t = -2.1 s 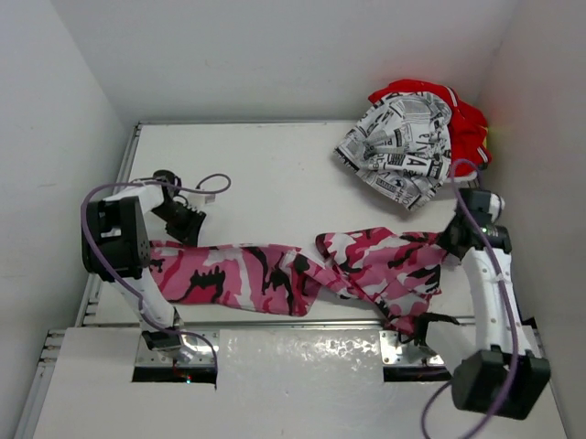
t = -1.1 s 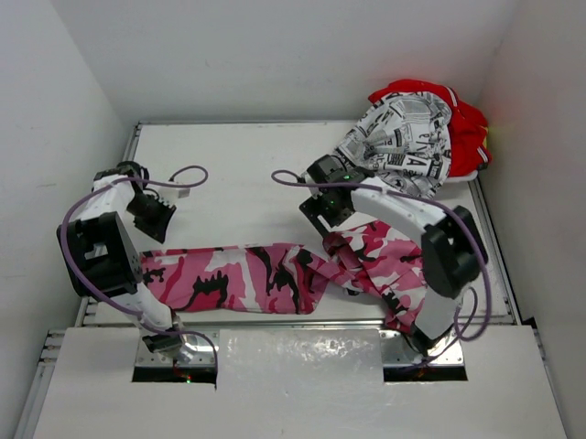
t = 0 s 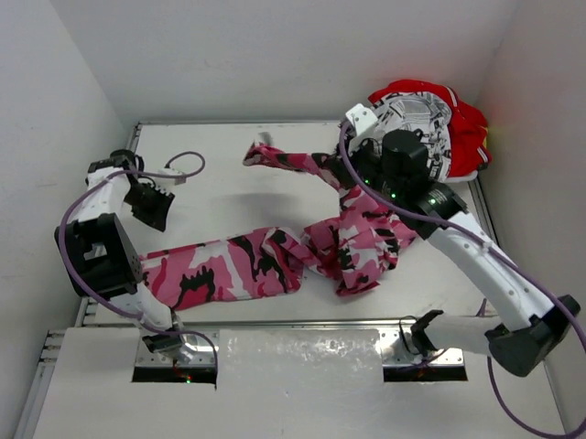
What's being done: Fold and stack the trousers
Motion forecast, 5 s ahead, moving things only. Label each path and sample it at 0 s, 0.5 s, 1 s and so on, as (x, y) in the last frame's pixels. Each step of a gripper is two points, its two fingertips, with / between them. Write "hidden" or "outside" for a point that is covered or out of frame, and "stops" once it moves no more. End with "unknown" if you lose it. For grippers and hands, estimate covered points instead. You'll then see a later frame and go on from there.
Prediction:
pink camouflage trousers: (295, 245) (277, 250) (281, 253) (281, 253) (281, 253) (280, 247) (290, 227) (316, 209) (317, 206) (311, 214) (309, 217)
robot's left gripper: (162, 227)/(164, 228) (168, 186)/(175, 190) (185, 180)/(198, 189) (242, 173)/(257, 192) (253, 178)/(268, 196) (266, 189)/(266, 189) (168, 132)/(168, 132) (100, 123)/(100, 123) (86, 120)/(86, 120) (157, 111)/(171, 117) (122, 178)/(138, 185)
robot's right gripper: (323, 160)/(323, 160) (269, 174)/(269, 174) (235, 185)/(258, 172) (399, 181)/(424, 190) (401, 222)/(423, 239) (412, 230)/(412, 230) (456, 214)/(456, 214) (497, 191)/(497, 191) (481, 200)/(481, 200) (443, 183)/(474, 196) (469, 215)/(473, 218)

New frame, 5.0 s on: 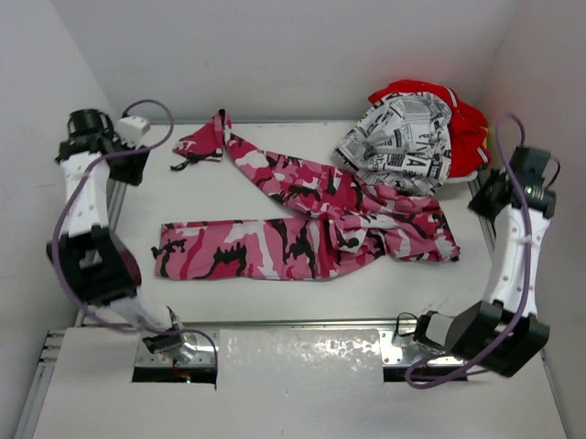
pink camouflage trousers: (309, 217) (309, 217) (309, 217) (301, 218) (299, 228) (315, 236) (304, 251) (304, 251) (304, 251) (304, 251) (300, 252)
robot's left gripper: (125, 174)/(141, 180) (134, 255)/(162, 259) (154, 257)/(176, 261) (141, 262)/(141, 262) (91, 261)/(91, 261) (88, 271)/(88, 271) (86, 231)/(102, 238) (206, 158)/(223, 171) (217, 158)/(233, 166) (194, 165)/(194, 165) (126, 172)/(126, 172)
robot's right gripper: (472, 207)/(475, 210) (438, 233)/(453, 255) (430, 245)/(439, 258) (444, 249)/(444, 249) (448, 251)/(448, 251) (467, 271)/(467, 271) (484, 249)/(503, 274) (451, 209)/(473, 226) (441, 218)/(462, 233) (428, 228)/(442, 239) (450, 236)/(450, 236)

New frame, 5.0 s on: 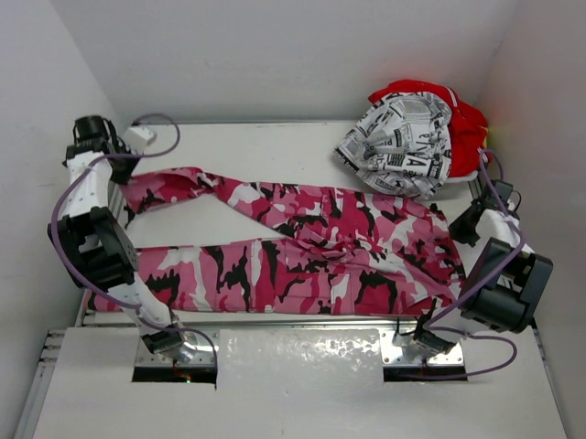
robot's left gripper: (127, 179)/(127, 179) (131, 138)/(131, 138) (158, 246)/(161, 252) (123, 190)/(132, 196) (124, 209)/(147, 210) (145, 215)/(149, 215) (146, 203)/(146, 203) (119, 159)/(119, 159) (114, 225)/(114, 225) (121, 240)/(121, 240) (123, 264)/(132, 271)
robot's right gripper: (451, 235)/(451, 235) (430, 202)/(435, 204) (324, 199)/(338, 196) (316, 206)/(331, 202) (322, 207)/(337, 203) (324, 202)/(340, 198) (329, 202)/(345, 198) (330, 218)/(346, 214) (325, 218)/(341, 214) (327, 221)/(343, 217) (325, 214)/(341, 210)

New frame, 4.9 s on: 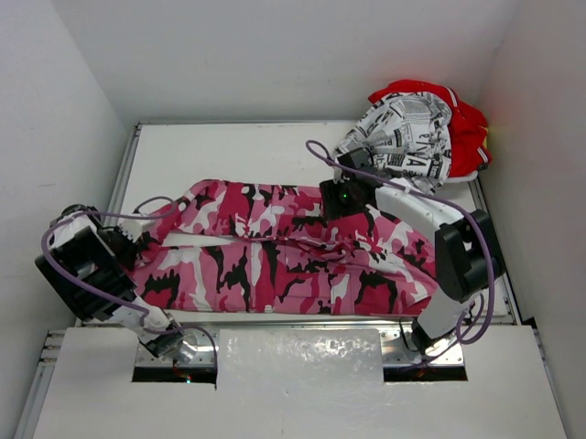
pink camouflage trousers: (293, 252) (293, 252) (293, 252) (293, 252) (290, 252) (289, 252) (288, 252) (285, 243) (287, 240) (283, 249) (287, 256)
robot's left gripper: (129, 267)/(132, 269) (95, 228)/(100, 230) (112, 214)/(124, 214) (133, 232)/(133, 232) (119, 210)/(119, 210) (117, 211)/(117, 211) (115, 211)/(115, 211) (107, 177)/(107, 177) (107, 137)/(107, 137) (83, 193)/(83, 193) (88, 224)/(88, 224)
robot's right gripper: (326, 218)/(342, 214) (327, 218)/(343, 214) (328, 213)/(344, 209) (371, 198)/(391, 200) (440, 208)/(458, 223) (434, 209)/(451, 225) (429, 214)/(435, 219) (458, 200)/(458, 200) (486, 168)/(486, 168) (481, 188)/(481, 188) (480, 193)/(480, 193)

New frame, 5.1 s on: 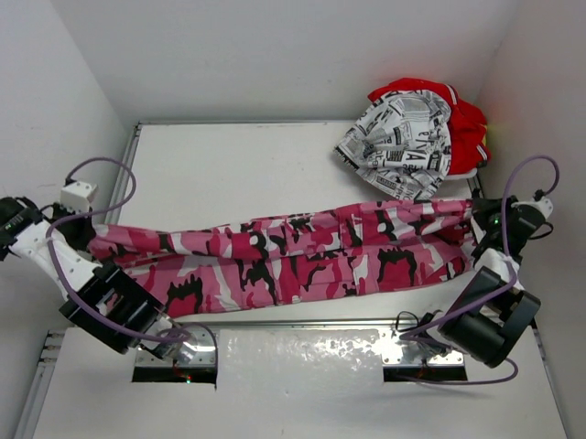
pink camouflage trousers: (288, 257) (293, 261) (293, 262) (293, 262) (293, 262) (293, 262) (292, 261) (275, 258) (289, 267) stops
robot's left gripper: (92, 233)/(92, 233) (95, 279)/(95, 279) (103, 310)/(110, 314) (65, 292)/(76, 298) (111, 289)/(122, 299) (105, 301)/(116, 314) (113, 314)/(113, 314) (72, 231)/(73, 231) (94, 277)/(95, 277) (107, 315)/(107, 315) (86, 317)/(95, 329)
robot's right gripper: (477, 198)/(477, 198) (483, 204)/(483, 204) (482, 216)/(485, 231) (501, 188)/(516, 208) (353, 244)/(371, 231) (359, 268)/(366, 247) (367, 258)/(367, 258) (358, 201)/(358, 201) (375, 256)/(375, 256) (376, 275)/(376, 275) (363, 275)/(376, 251)

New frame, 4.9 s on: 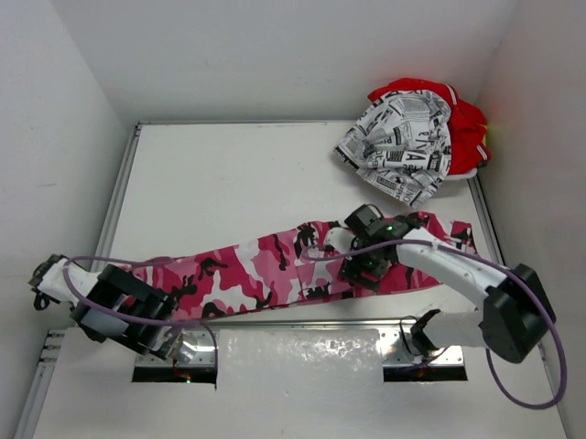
pink camouflage trousers: (291, 269) (291, 269) (290, 268) (294, 257) (296, 246) (297, 244) (297, 248) stops
robot's left gripper: (94, 326)/(103, 338) (115, 290)/(127, 300) (125, 298)/(138, 302) (122, 270)/(135, 273) (118, 233)/(132, 236) (116, 222)/(129, 226) (114, 219)/(127, 223) (111, 216)/(126, 219) (83, 243)/(105, 241) (98, 250)/(123, 243) (115, 245)/(115, 244)
robot's right gripper: (367, 284)/(375, 261) (419, 230)/(432, 237) (432, 246)/(444, 259) (433, 247)/(440, 257) (455, 242)/(455, 242) (472, 249)/(472, 249) (453, 298)/(459, 305) (468, 260)/(486, 282) (455, 223)/(479, 237) (441, 227)/(465, 240) (441, 225)/(464, 238)

